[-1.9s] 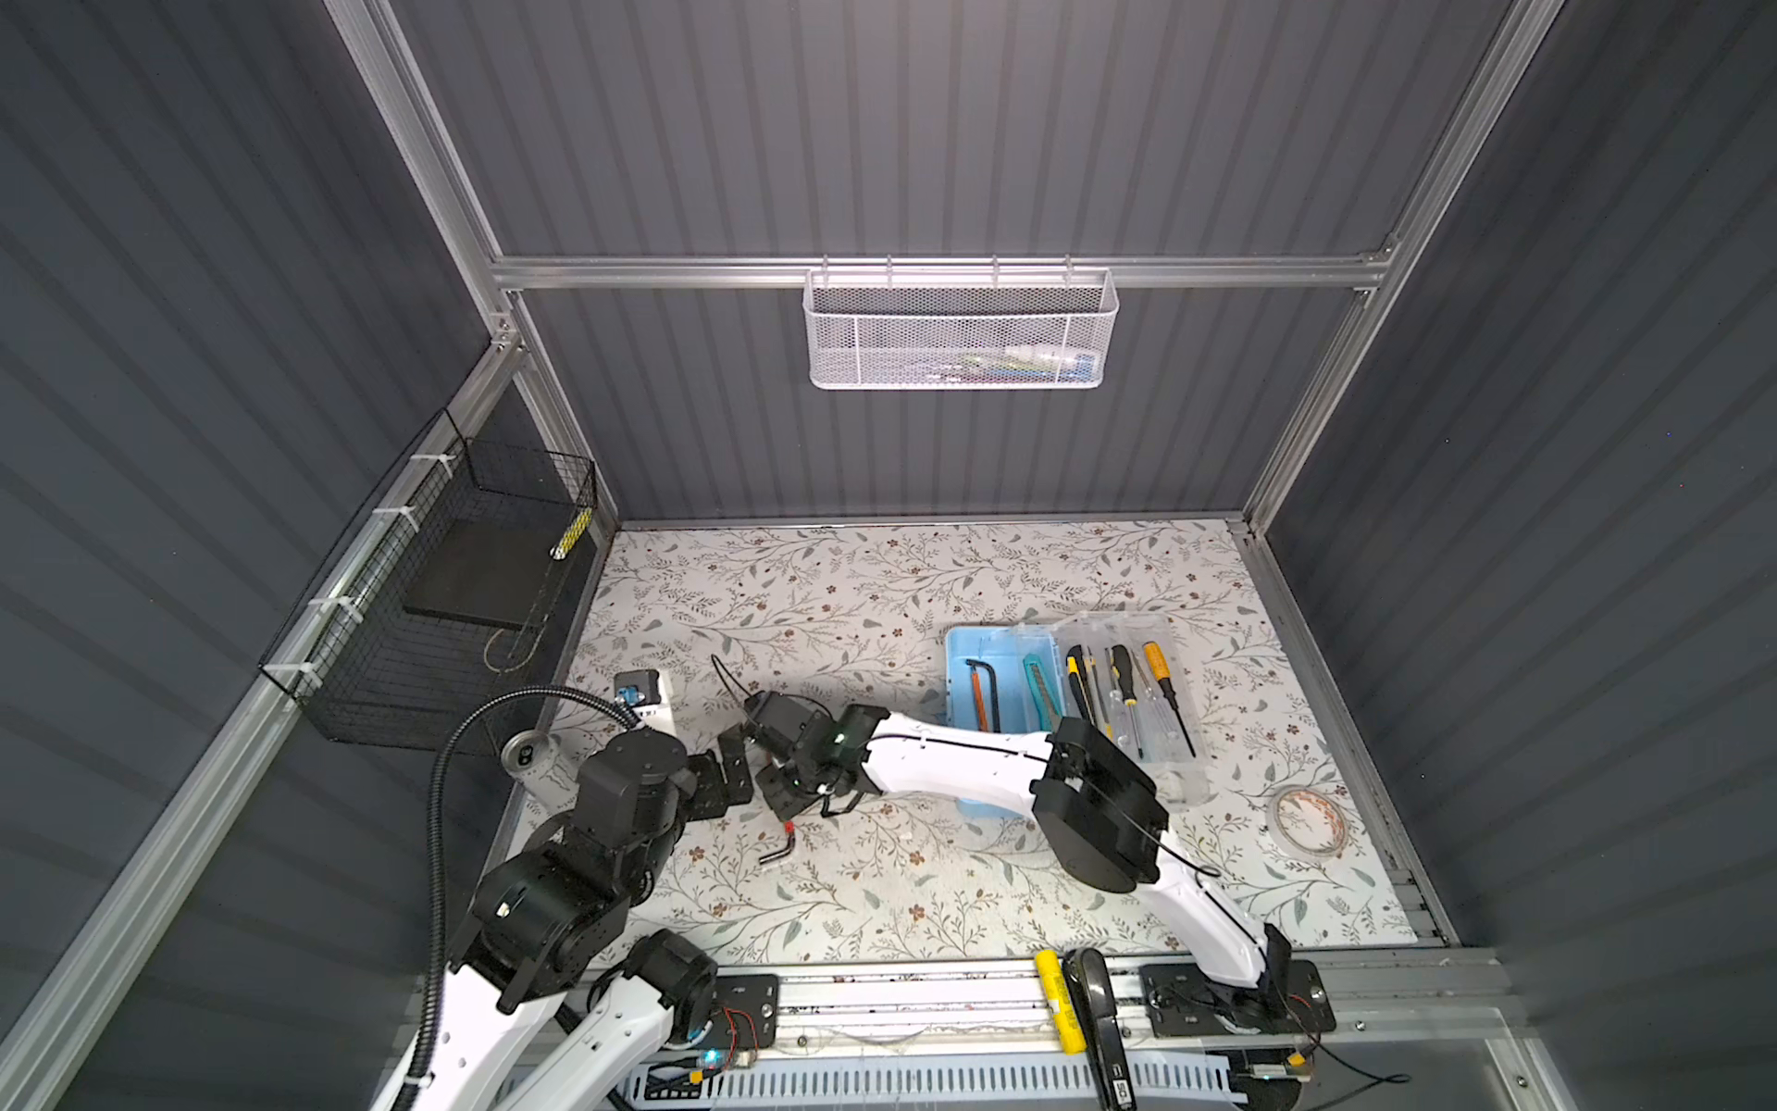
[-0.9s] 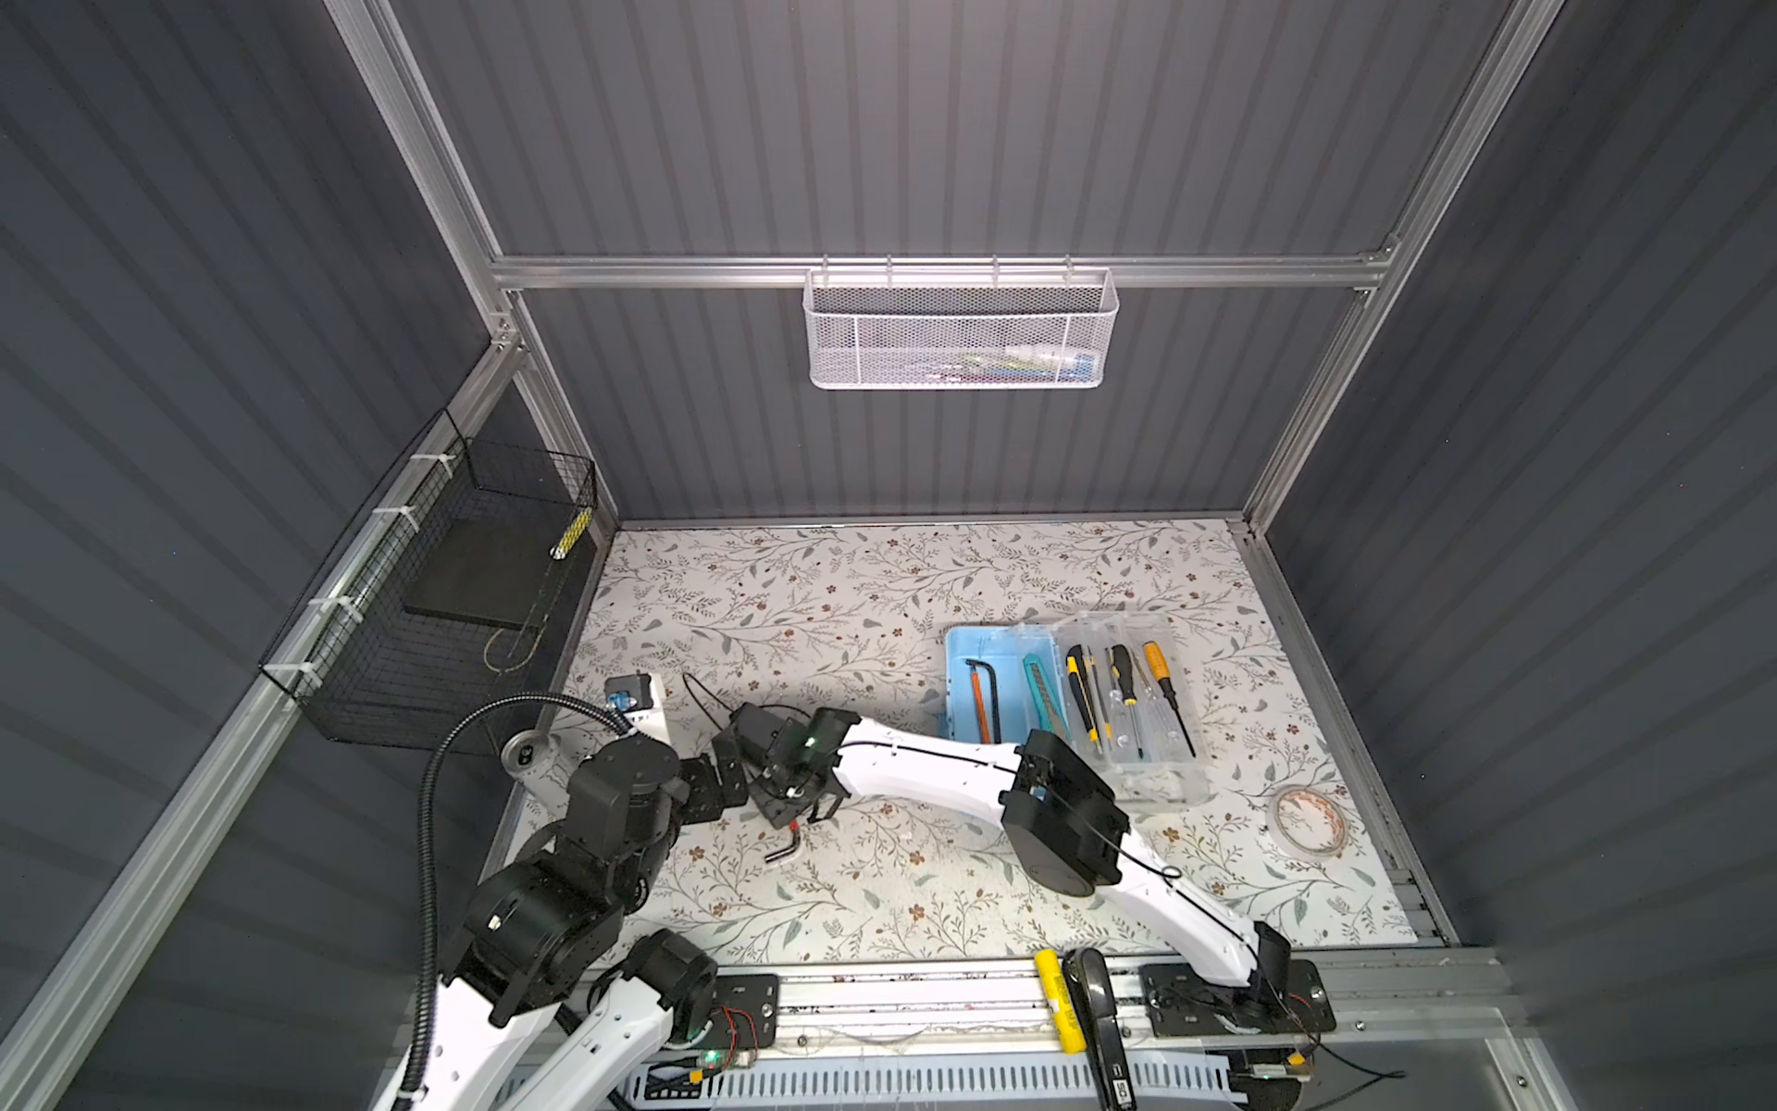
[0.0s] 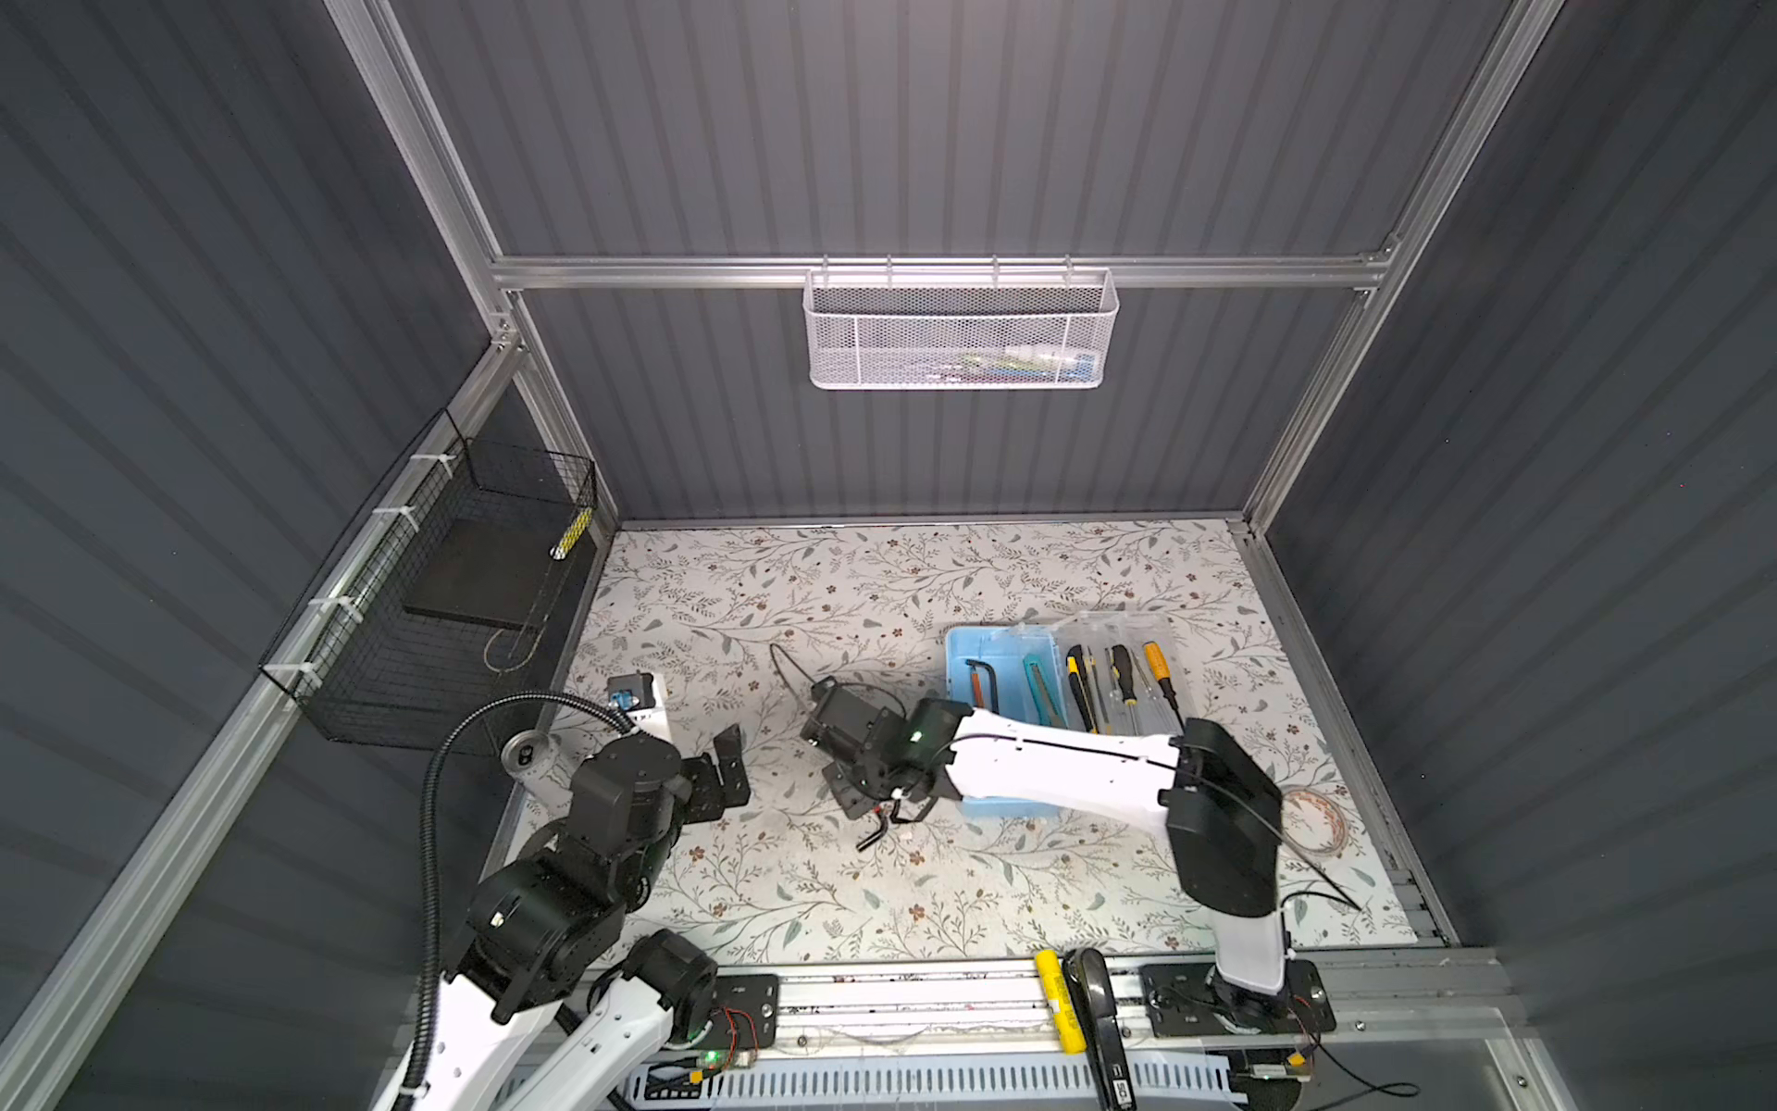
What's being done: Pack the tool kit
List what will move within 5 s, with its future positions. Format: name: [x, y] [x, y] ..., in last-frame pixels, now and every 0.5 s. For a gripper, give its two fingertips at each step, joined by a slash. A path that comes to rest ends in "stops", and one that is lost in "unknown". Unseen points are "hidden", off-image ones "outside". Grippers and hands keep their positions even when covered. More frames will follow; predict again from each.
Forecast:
red-handled hex key: [872, 794] [989, 744] [989, 741] [987, 738] [983, 733] [975, 728] [975, 728] [952, 730] [919, 730] stops
blue toolbox with clear lid: [1069, 717] [1069, 717] [1069, 717] [1069, 717] [1069, 717] [1069, 717] [1069, 717] [1041, 719] [1002, 725] stops
robot's left gripper: [649, 742]/[737, 731] [655, 742]/[743, 731] [718, 742]/[797, 737] [736, 733]/[812, 727] [776, 723]/[846, 719] [857, 713]/[921, 716] [915, 699]/[976, 705] [865, 706]/[927, 708] [813, 677]/[882, 678] [835, 703]/[856, 704] [874, 705]/[875, 706]
robot's right gripper: [850, 775]/[856, 772] [980, 719]/[986, 718] [987, 690]/[993, 689] [970, 710]/[976, 709] [964, 716]/[980, 712] [1023, 663]/[1048, 659] [1122, 665]/[1149, 667] [1150, 680]/[1173, 687] [1156, 709]/[1172, 719] [1142, 725]/[1149, 730] [1122, 731]/[1125, 734]

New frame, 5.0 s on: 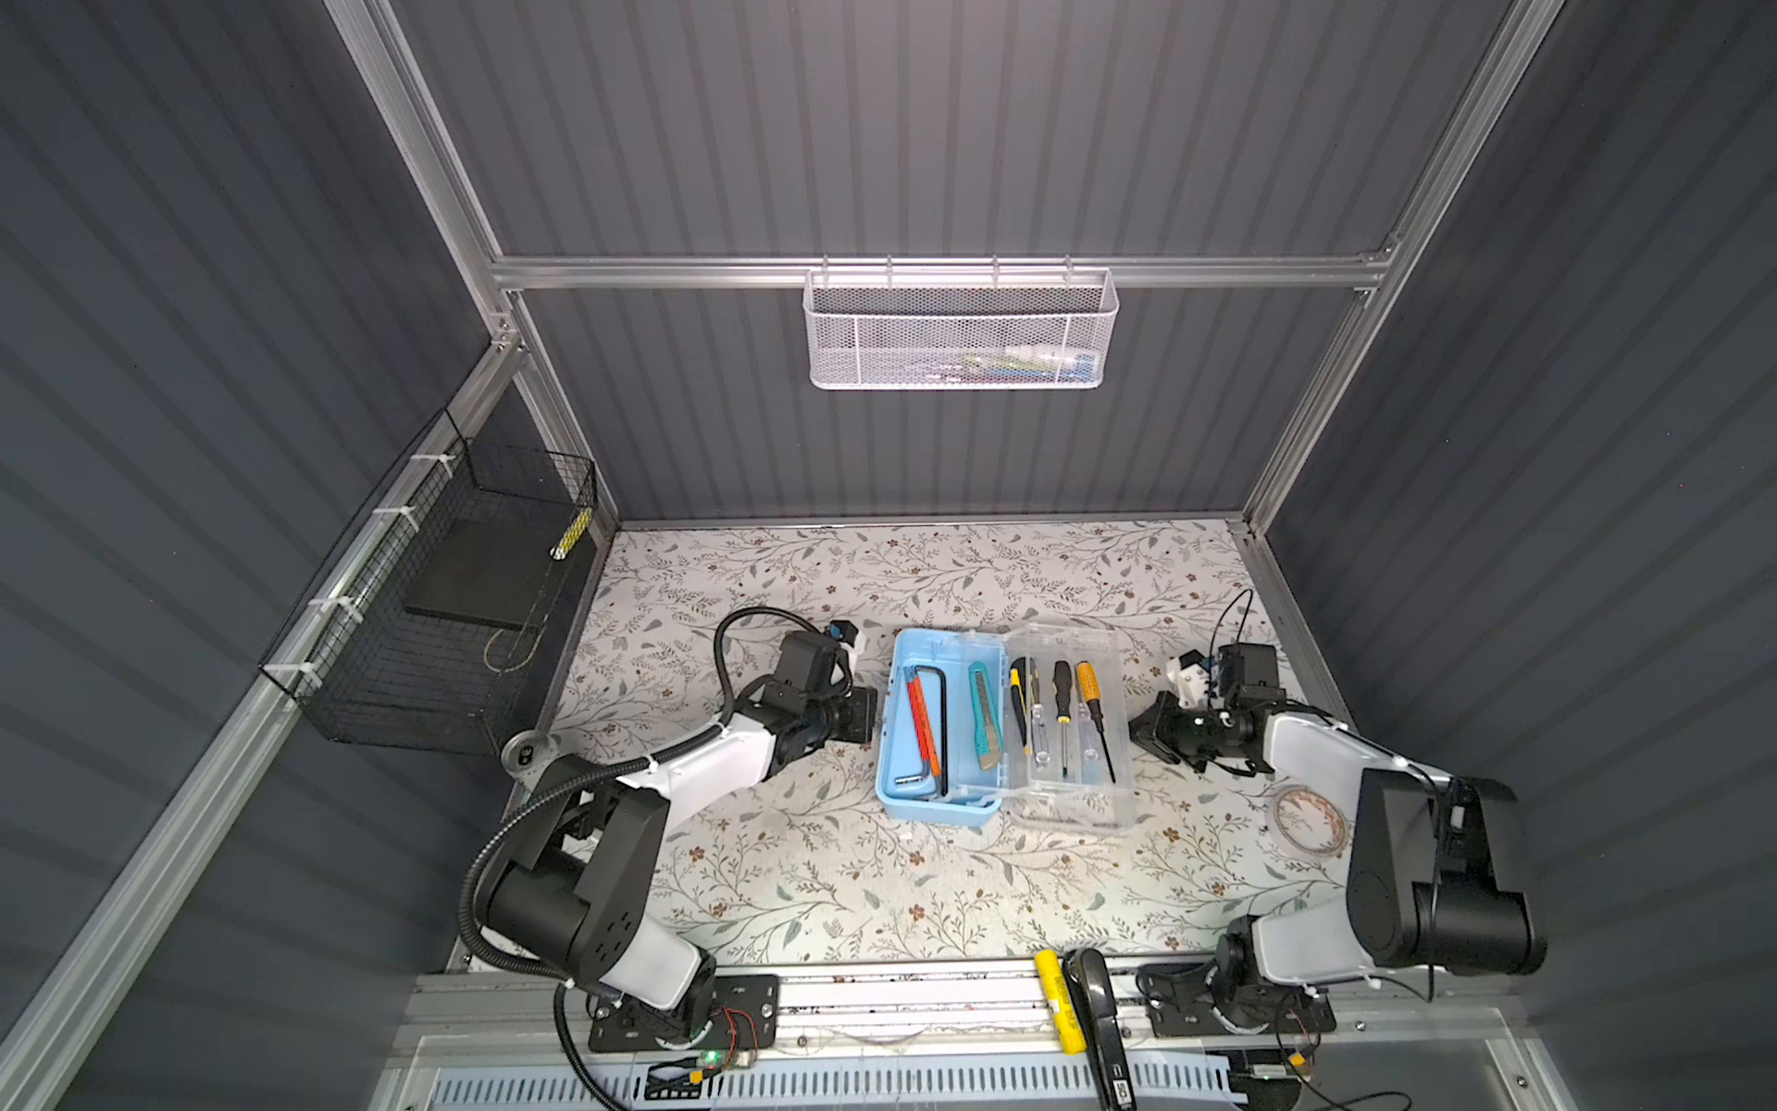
blue toolbox with clear lid: [1002, 725] [1000, 725] [989, 724] [979, 720] [969, 717] [956, 719] [943, 721] [935, 722] [944, 722] [952, 722] [969, 727]
robot's left gripper: [874, 705]/[875, 706] [884, 718]/[885, 718] [879, 719]/[881, 719] [877, 721]/[879, 721] [876, 722]/[877, 723] [873, 730]/[875, 730] [862, 736]/[864, 736] [829, 700]/[889, 707] [855, 734]/[900, 741] [898, 758]/[941, 771] [931, 769]/[992, 797]
robot's right gripper: [1122, 731]/[1125, 734] [1115, 728]/[1117, 730] [1114, 718]/[1115, 720] [1103, 685]/[1105, 686] [1044, 656]/[1047, 657] [978, 648]/[983, 649] [930, 669]/[935, 669] [968, 664]/[992, 664] [991, 710]/[1017, 711] [978, 706]/[1003, 706] [998, 696]/[1026, 694]

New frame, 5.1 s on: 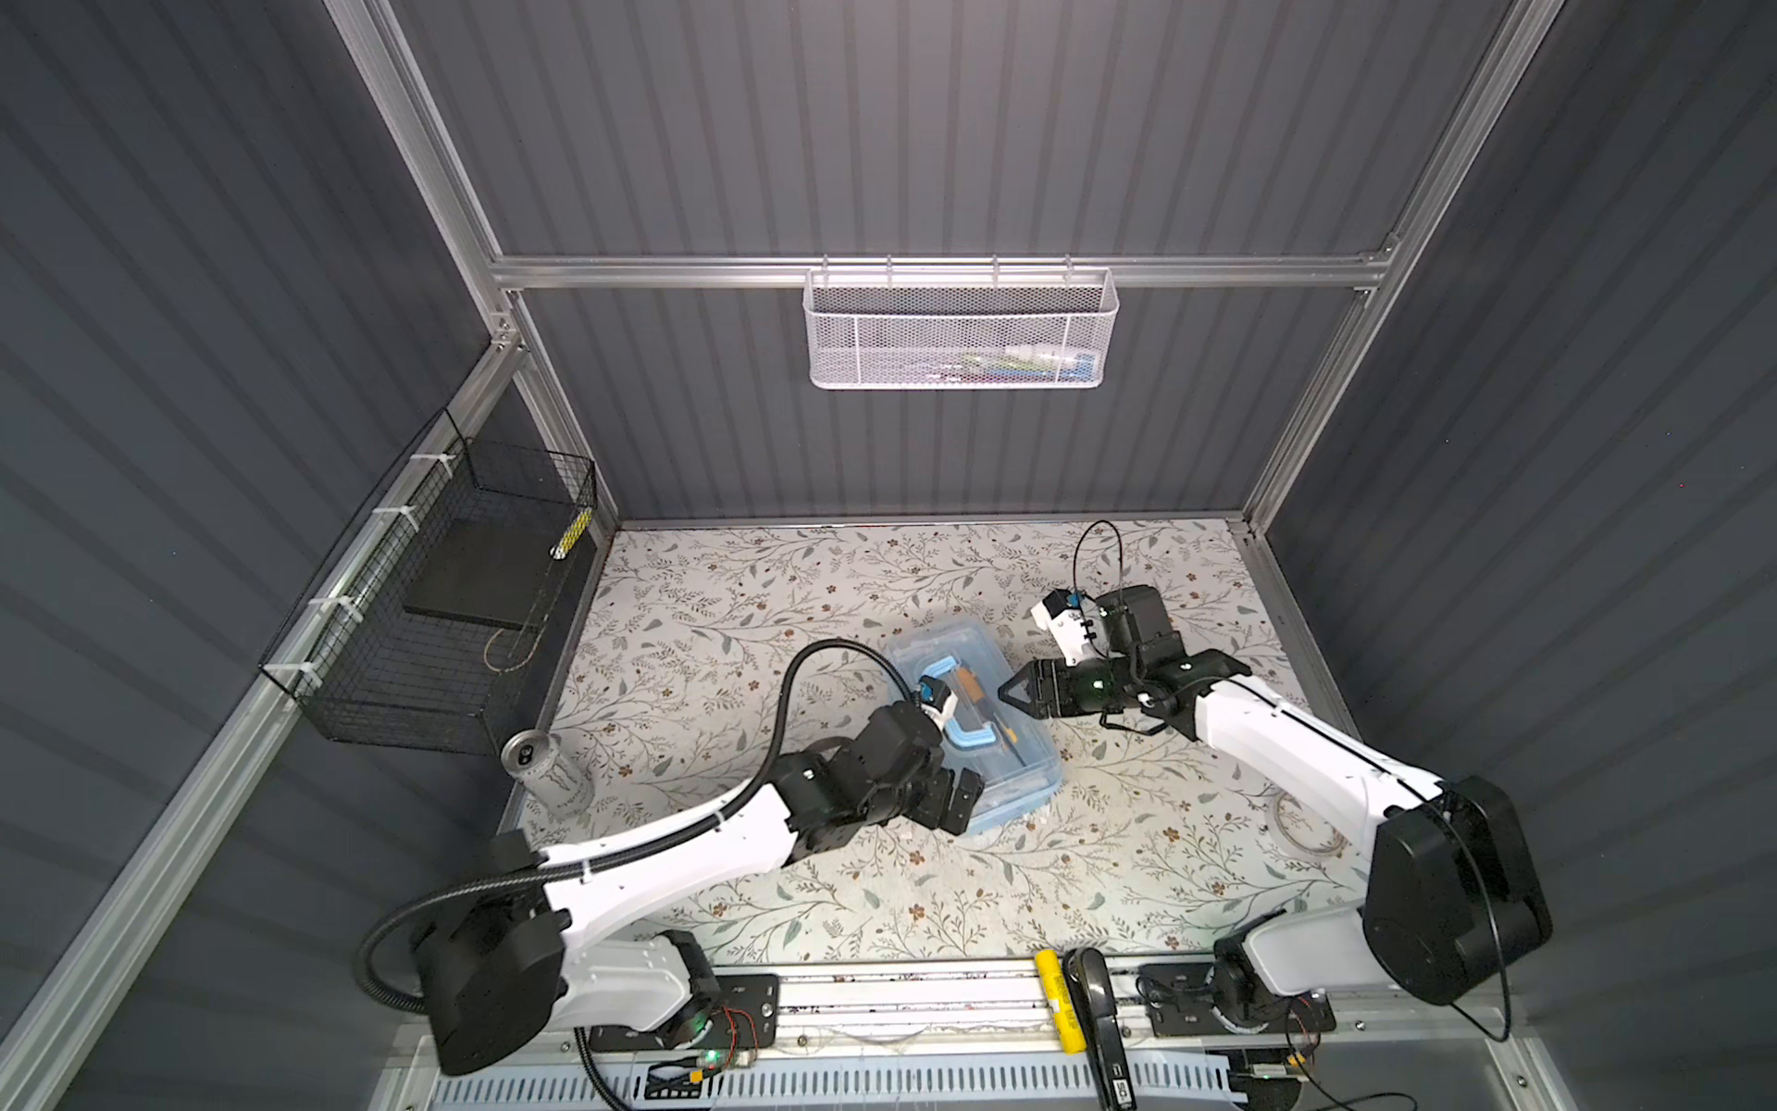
robot's left gripper: [914, 755]/[980, 784] [831, 778]/[896, 811] [860, 766]/[920, 804] [864, 746]/[924, 780] [848, 737]/[911, 762] [822, 730]/[891, 741] [851, 745]/[905, 738] [872, 753]/[905, 744] [881, 749]/[907, 742] stops

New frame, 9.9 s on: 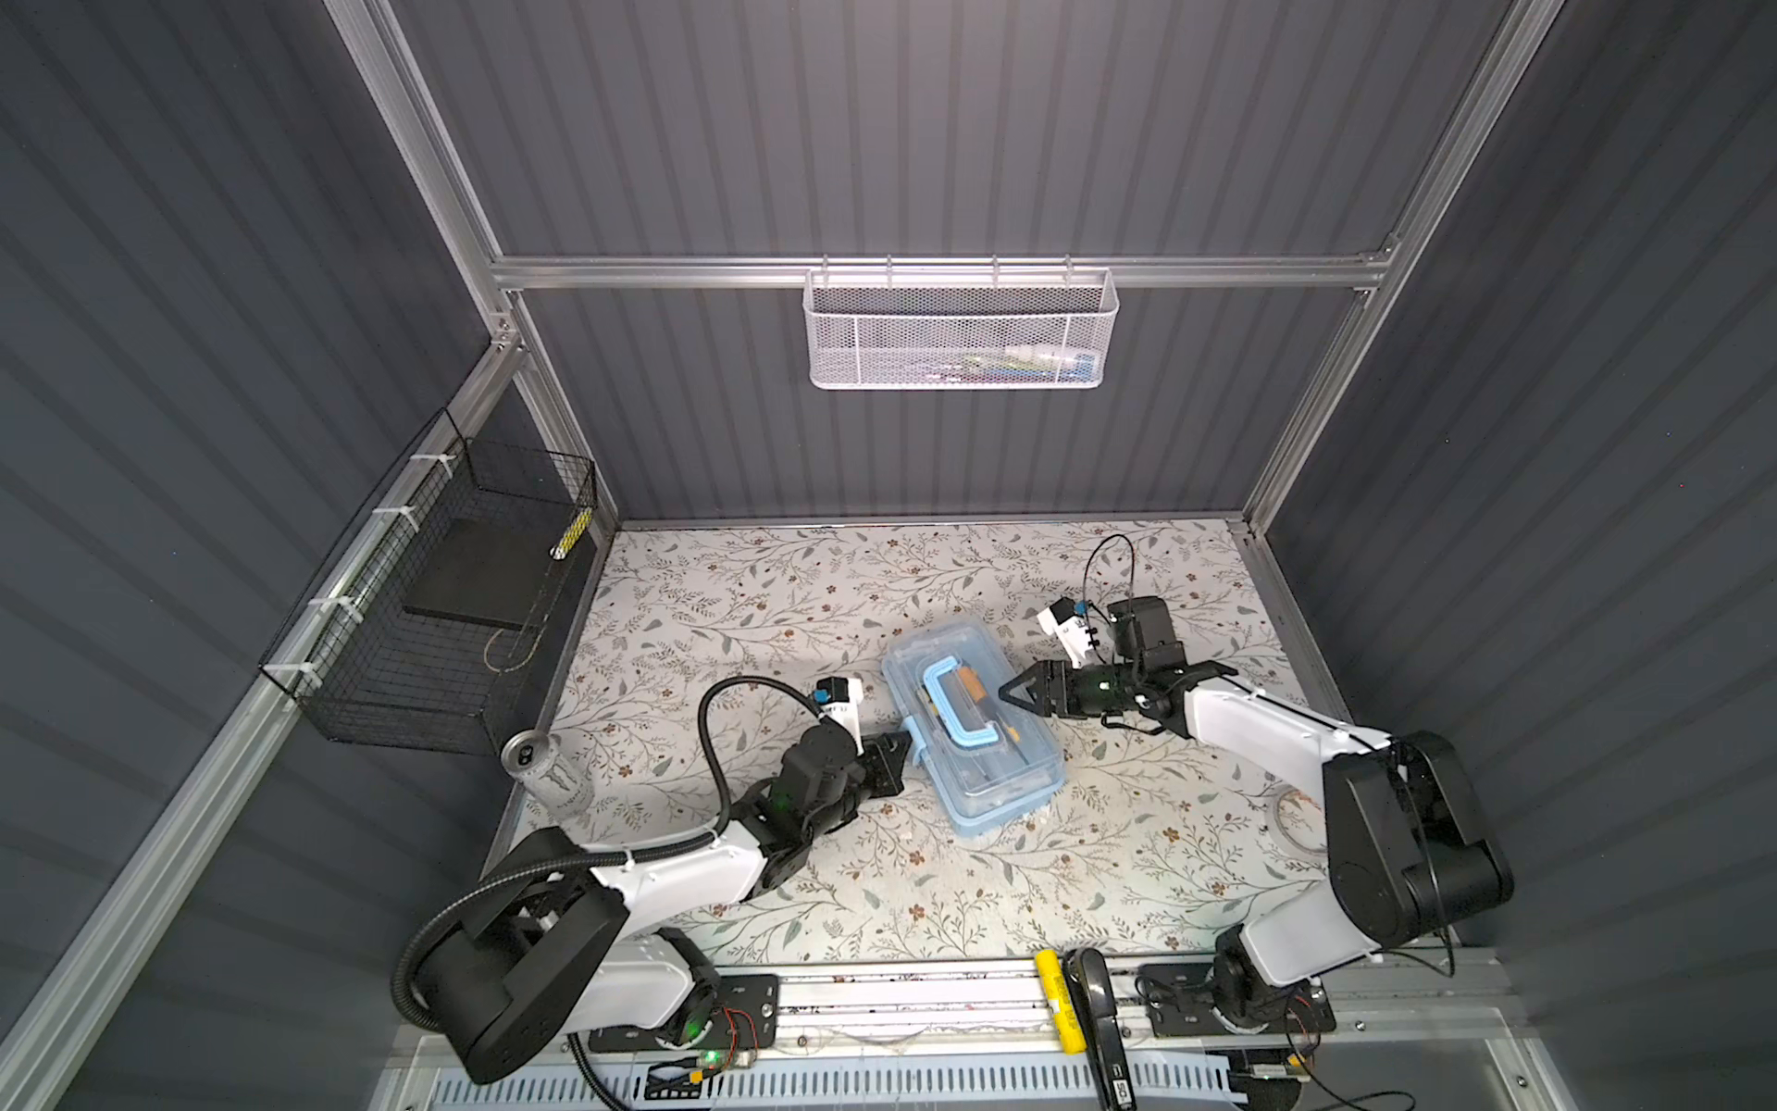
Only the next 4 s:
robot's left gripper: [906, 736]/[909, 735] [884, 760]/[885, 760] [906, 752]/[908, 752] [914, 755]/[915, 754] [915, 751]/[916, 751] [736, 671]/[808, 656] [668, 705]/[740, 694] [686, 696]/[752, 691] [680, 677]/[746, 669]
robot's right gripper: [1000, 696]/[1020, 699] [1000, 695]/[1020, 697] [1000, 695]/[1019, 697] [996, 689]/[1014, 690] [994, 686]/[1011, 687] [1061, 714]/[1089, 718] [1186, 701]/[1243, 720] [1157, 668]/[1225, 678] [1158, 657]/[1227, 666]

